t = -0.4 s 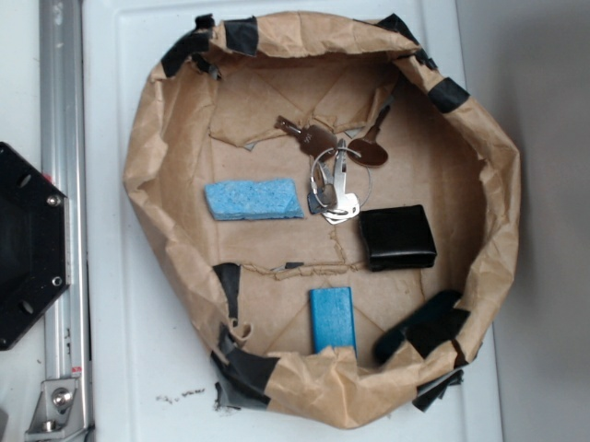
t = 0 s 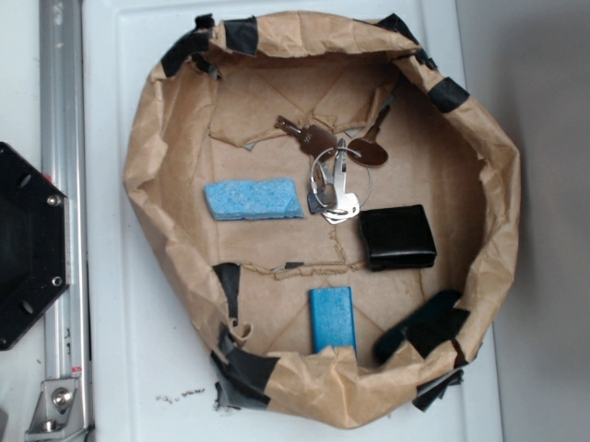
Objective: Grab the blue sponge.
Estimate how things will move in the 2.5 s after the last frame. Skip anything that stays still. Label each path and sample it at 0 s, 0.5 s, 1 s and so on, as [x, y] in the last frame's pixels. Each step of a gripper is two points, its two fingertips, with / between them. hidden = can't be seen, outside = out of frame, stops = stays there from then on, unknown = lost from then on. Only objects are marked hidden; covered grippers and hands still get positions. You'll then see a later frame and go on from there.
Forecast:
black robot gripper: outside outside [298, 204]/[298, 130] [294, 197]/[294, 133] [289, 190]/[289, 136] [286, 184]/[286, 138]

